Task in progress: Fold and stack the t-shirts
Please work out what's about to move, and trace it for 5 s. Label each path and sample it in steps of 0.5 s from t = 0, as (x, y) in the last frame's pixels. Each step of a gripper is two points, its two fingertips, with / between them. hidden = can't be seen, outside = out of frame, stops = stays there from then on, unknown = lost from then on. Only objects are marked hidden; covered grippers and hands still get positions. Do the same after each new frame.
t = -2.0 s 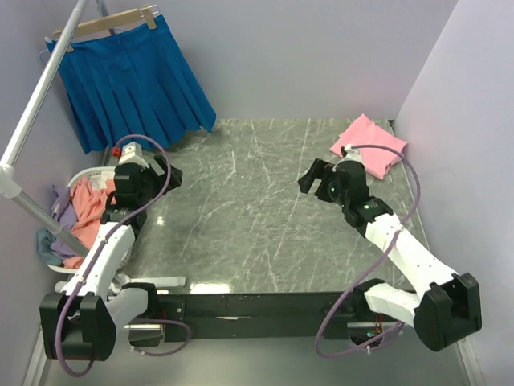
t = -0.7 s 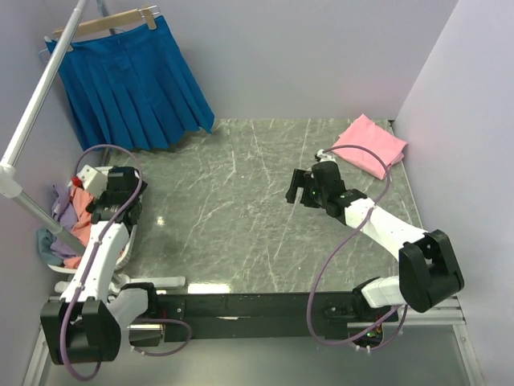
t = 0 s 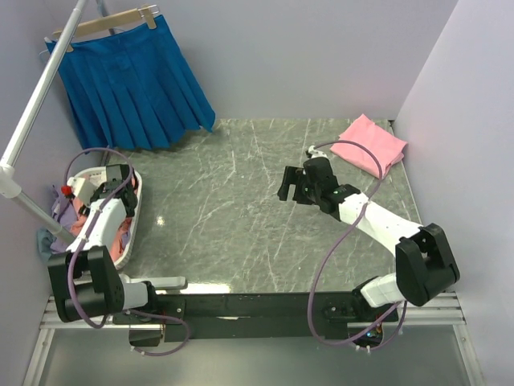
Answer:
salmon t-shirt: (96, 219) (100, 216) (144, 192) (198, 211) (221, 220) (222, 220) (222, 220) (222, 220) (222, 220) (219, 216) (219, 216)
robot's left gripper: (100, 221)/(104, 211) (99, 183)/(100, 183) (203, 155)/(203, 155) (291, 209)/(292, 210) (252, 184)/(281, 186) (185, 197)/(212, 189) (188, 203)/(215, 196) (189, 218)/(215, 211) (189, 231)/(215, 221) (189, 242)/(215, 232) (193, 250)/(219, 241)
robot's right gripper: (279, 193)/(302, 196) (271, 197)/(294, 199) (283, 183)/(308, 188) (305, 182)/(330, 189) (303, 191)/(329, 197) (278, 209)/(296, 211) (276, 208)/(298, 210) (288, 222)/(307, 223) (293, 223)/(294, 223) (303, 207)/(303, 207) (331, 197)/(331, 197)

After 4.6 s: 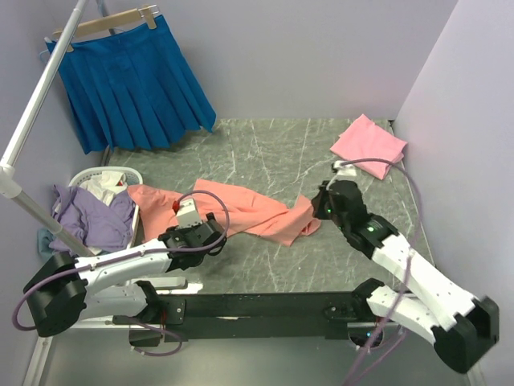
salmon t-shirt: (218, 216) (219, 216) (220, 216) (220, 216) (220, 216) (221, 216) (229, 212) (244, 209) (259, 205) (269, 200) (279, 220)
robot's left gripper: (190, 243)/(216, 234) (192, 252)/(219, 242) (188, 256)/(212, 243) (185, 256)/(207, 242) (190, 251)/(215, 239) (199, 245)/(207, 241) (192, 245)/(212, 235) (197, 244)/(210, 238) (212, 227)/(213, 227) (165, 167)/(166, 167) (167, 185)/(168, 185)
robot's right gripper: (313, 200)/(313, 200) (335, 194)/(335, 194) (312, 211)/(328, 213) (300, 226)/(315, 227) (302, 225)/(318, 227) (307, 227)/(307, 227) (319, 206)/(319, 206) (323, 210)/(323, 210) (330, 199)/(330, 199) (366, 170)/(366, 170) (403, 181)/(403, 181)

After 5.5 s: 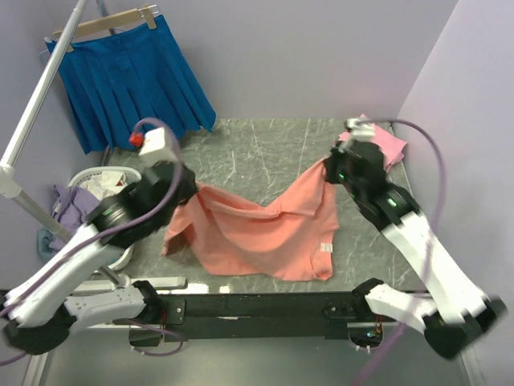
salmon t-shirt: (260, 231) (269, 185) (269, 183) (269, 182) (268, 182) (258, 180) (245, 178) (243, 181) (246, 191) (253, 202) (254, 205)
robot's left gripper: (188, 173)/(192, 172) (172, 144)/(175, 142) (207, 173)/(228, 167) (213, 200)/(235, 195) (211, 197)/(228, 193) (210, 188)/(211, 188) (190, 165)/(190, 165) (188, 172)/(188, 172) (177, 160)/(178, 159) (183, 182)/(197, 175) (166, 201)/(190, 187)
robot's right gripper: (326, 160)/(326, 160) (306, 90)/(315, 91) (312, 151)/(333, 156) (313, 180)/(334, 186) (309, 194)/(328, 199) (317, 211)/(317, 211) (304, 198)/(315, 203) (300, 201)/(300, 201) (326, 169)/(326, 169) (303, 165)/(310, 167) (308, 197)/(323, 201)

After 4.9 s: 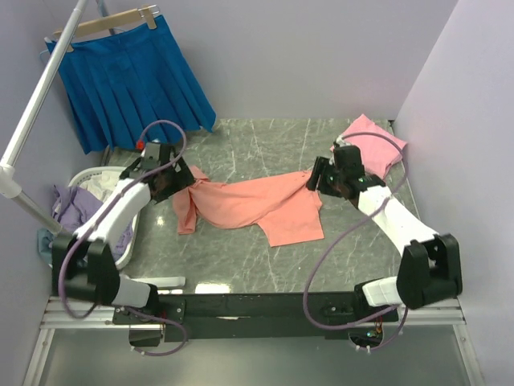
salmon t-shirt: (254, 205) (254, 205) (254, 205) (254, 205) (255, 205) (255, 204) (261, 177) (268, 148) (269, 152) (267, 171) (273, 180)
robot's left gripper: (168, 196)/(192, 183) (173, 243)/(197, 228) (170, 247)/(192, 231) (173, 241)/(195, 227) (181, 230)/(194, 222) (191, 220)/(191, 220) (193, 176)/(194, 175) (201, 85)/(202, 84) (198, 54)/(202, 52) (194, 162)/(200, 161) (210, 184)/(225, 177)
robot's right gripper: (306, 185)/(322, 189) (309, 229)/(324, 233) (308, 229)/(320, 233) (309, 227)/(316, 229) (312, 228)/(313, 229) (313, 223)/(313, 223) (328, 180)/(328, 180) (315, 67)/(315, 67) (324, 58)/(324, 58) (279, 213)/(279, 213) (294, 234)/(294, 234)

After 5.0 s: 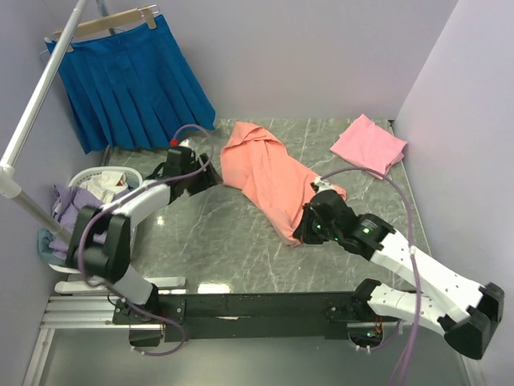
salmon t-shirt: (273, 179) (276, 183) (273, 184) (258, 214) (256, 221) (255, 223) (255, 223) (253, 223) (260, 214) (267, 217) (267, 217)
robot's left gripper: (207, 187)/(223, 180) (239, 166)/(252, 160) (228, 185)/(238, 181) (202, 234)/(213, 228) (181, 232)/(204, 218) (193, 192)/(217, 182) (199, 188)/(212, 184) (194, 191)/(194, 191) (151, 175)/(151, 175) (148, 194)/(161, 181) (184, 198)/(202, 186)
robot's right gripper: (294, 234)/(294, 234) (291, 233)/(291, 233) (307, 225)/(307, 225) (315, 238)/(315, 238) (307, 228)/(328, 232) (309, 190)/(328, 196) (310, 183)/(326, 189) (308, 186)/(308, 186) (328, 167)/(328, 167) (333, 170)/(341, 175) (323, 153)/(338, 160)

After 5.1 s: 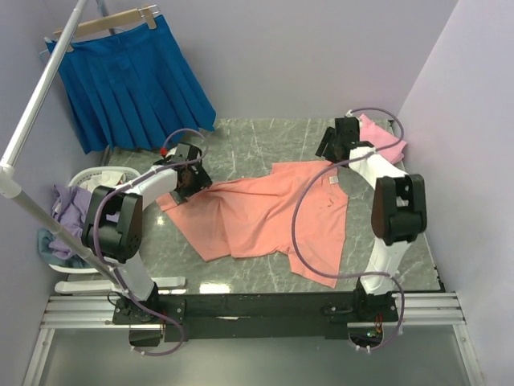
robot's left gripper: (187, 200)/(206, 187) (190, 201)/(211, 188) (192, 201)/(212, 189) (192, 201)/(212, 190) (192, 201)/(212, 190) (183, 204)/(205, 192) (174, 209)/(197, 196) (158, 215)/(179, 199) (167, 206)/(168, 205) (166, 200)/(167, 199) (166, 200)/(170, 198)
robot's right gripper: (319, 154)/(335, 160) (312, 164)/(325, 168) (317, 170)/(317, 170) (301, 216)/(301, 216) (321, 176)/(338, 182) (319, 183)/(333, 189) (318, 178)/(328, 183) (318, 178)/(318, 178) stops

